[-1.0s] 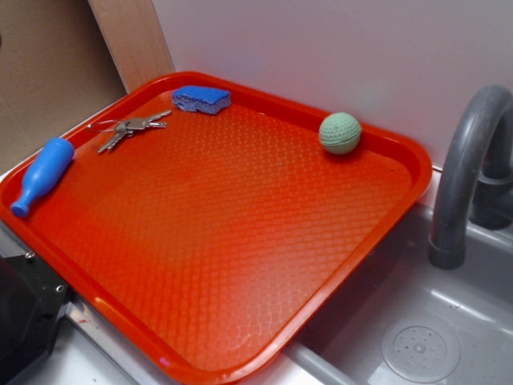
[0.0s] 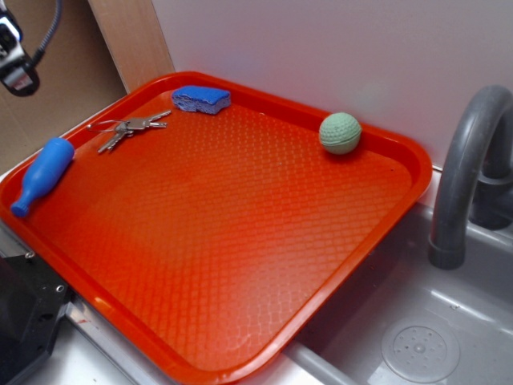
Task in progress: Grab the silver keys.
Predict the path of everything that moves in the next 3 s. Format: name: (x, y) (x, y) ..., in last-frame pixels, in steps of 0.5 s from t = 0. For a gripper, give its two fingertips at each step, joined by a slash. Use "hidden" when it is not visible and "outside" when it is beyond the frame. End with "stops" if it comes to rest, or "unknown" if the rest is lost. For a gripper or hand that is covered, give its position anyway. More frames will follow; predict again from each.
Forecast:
silver keys on a ring: (131, 128) (131, 128) (131, 128) (131, 127) (132, 127) (125, 128) (110, 130)
robot's right gripper: (19, 40)/(39, 74) (84, 95)/(92, 131) (100, 115)/(103, 151) (106, 112)/(109, 140) (115, 120)/(116, 133) (110, 120)/(111, 130) (111, 59)/(117, 66)

